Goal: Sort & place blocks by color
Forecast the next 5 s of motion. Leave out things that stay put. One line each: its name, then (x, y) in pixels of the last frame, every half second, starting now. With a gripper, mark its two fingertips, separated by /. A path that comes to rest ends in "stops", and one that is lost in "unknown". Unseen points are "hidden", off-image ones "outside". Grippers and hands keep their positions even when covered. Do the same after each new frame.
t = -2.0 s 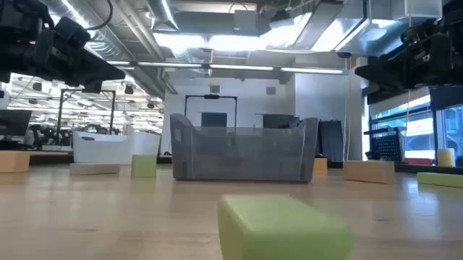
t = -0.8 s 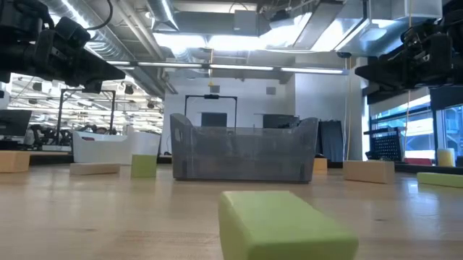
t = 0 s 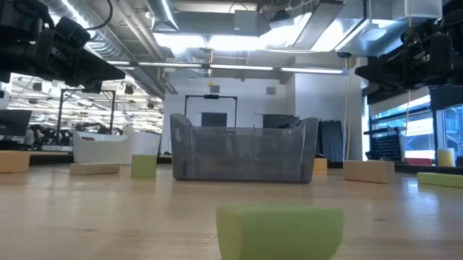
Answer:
robot's left gripper: (125, 75)/(125, 75) (125, 71)/(125, 71) (113, 53)/(113, 53) (114, 57)/(110, 46) (109, 71)/(114, 56) (62, 77)/(64, 61) (36, 93)/(50, 86) (27, 115)/(32, 115) (16, 141)/(6, 144) (14, 141)/outside (21, 143)/(4, 147)

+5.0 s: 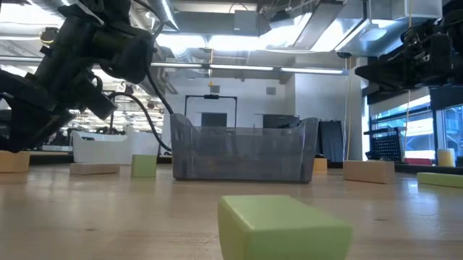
orange block: (13, 162) (10, 162) (12, 157) (116, 90) (137, 100) hidden hidden hidden hidden hidden hidden
robot's left gripper: (21, 143)/(4, 147) (5, 153)/outside (9, 152)/outside (117, 90)/(119, 91) (139, 104)/(145, 105) (135, 134)/(141, 136) (136, 136)/(145, 139) (168, 83)/(174, 78) (171, 49)/(173, 40) (162, 43)/(164, 36) (163, 36)/(165, 31)
robot's right gripper: (355, 72)/(355, 72) (355, 72)/(355, 72) (355, 72)/(355, 72) (355, 71)/(355, 72) (355, 72)/(355, 72) (355, 72)/(355, 72) (355, 72)/(355, 72) (355, 72)/(355, 72) (359, 67)/(359, 67) (383, 7)/(383, 7) (401, 28)/(401, 28)

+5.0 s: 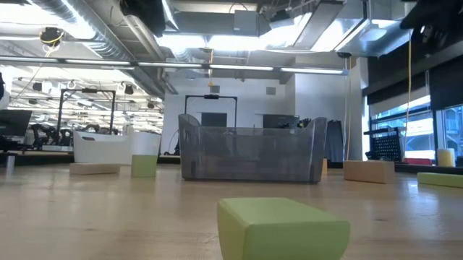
robot's left gripper: (163, 36)/(165, 31) (156, 26)/(157, 19) (152, 24)/(152, 17) (151, 23)/(151, 16) (151, 23)/(151, 16) (151, 23)/(150, 15) (151, 23)/(150, 15) (149, 22)/(147, 12) stops
robot's right gripper: (401, 28)/(401, 28) (378, 57)/(378, 58) (364, 71)/(364, 71) (361, 85)/(361, 86) (360, 94)/(360, 94) (359, 103)/(362, 107) (361, 107)/(366, 111) (369, 109)/(377, 116) (357, 128)/(365, 135) (358, 154)/(367, 157) (357, 163)/(366, 166)

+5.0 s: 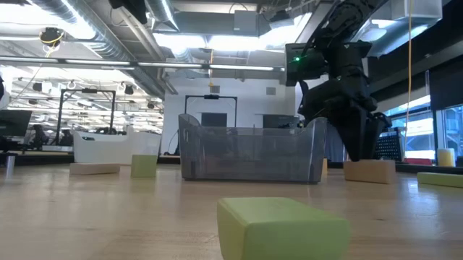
thick tan block: (370, 172) (369, 173) (374, 173) (372, 173) (372, 172) (373, 172) (373, 172) (374, 173) (362, 161) (307, 103) (285, 138)
robot's right gripper: (357, 163)/(366, 166) (357, 162)/(364, 167) (360, 160)/(368, 166) (360, 161)/(365, 166) (359, 161)/(366, 167) (358, 155)/(368, 164) (371, 165)/(376, 170) (357, 183)/(361, 183) (350, 177)/(353, 177) (293, 100)/(296, 106) (258, 145)/(261, 150)

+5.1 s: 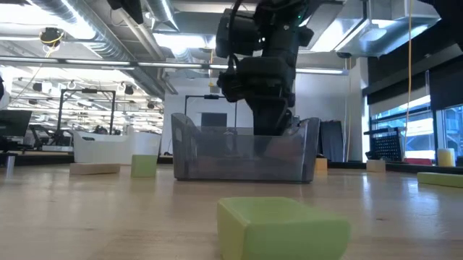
thick tan block: (282, 149) (273, 166) stops
flat tan block: (95, 169) (95, 169) (95, 169) (95, 169) (95, 169) (94, 169) (116, 142) (171, 76) (213, 104) (229, 144) (227, 169)
robot's left gripper: (143, 23)/(139, 12) (143, 23)/(139, 12) (135, 36)/(139, 24) (99, 107)/(111, 101) (97, 147)/(109, 143) (86, 179)/(97, 180) (112, 159)/(116, 159) (172, 72)/(174, 66) (225, 115)/(227, 109) (236, 140)/(239, 136) (232, 141)/(236, 135)
robot's right gripper: (258, 152)/(262, 156) (253, 153)/(261, 160) (232, 75)/(238, 86) outside/(232, 12) outside outside outside outside outside stops

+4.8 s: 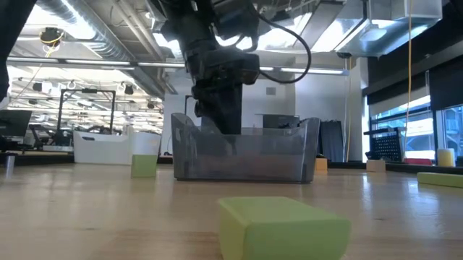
green cube block: (144, 166) (144, 166) (144, 166) (144, 166) (144, 166) (143, 166) (136, 164) (147, 112) (170, 25) hidden hidden
robot's left gripper: (233, 142)/(237, 137) (200, 92)/(203, 84) (149, 99)/(152, 93) (141, 136)/(144, 132) (140, 150)/(143, 147) (142, 161)/(145, 159) (136, 178)/(138, 177) (129, 126)/(130, 122) (175, 36)/(173, 22) outside outside

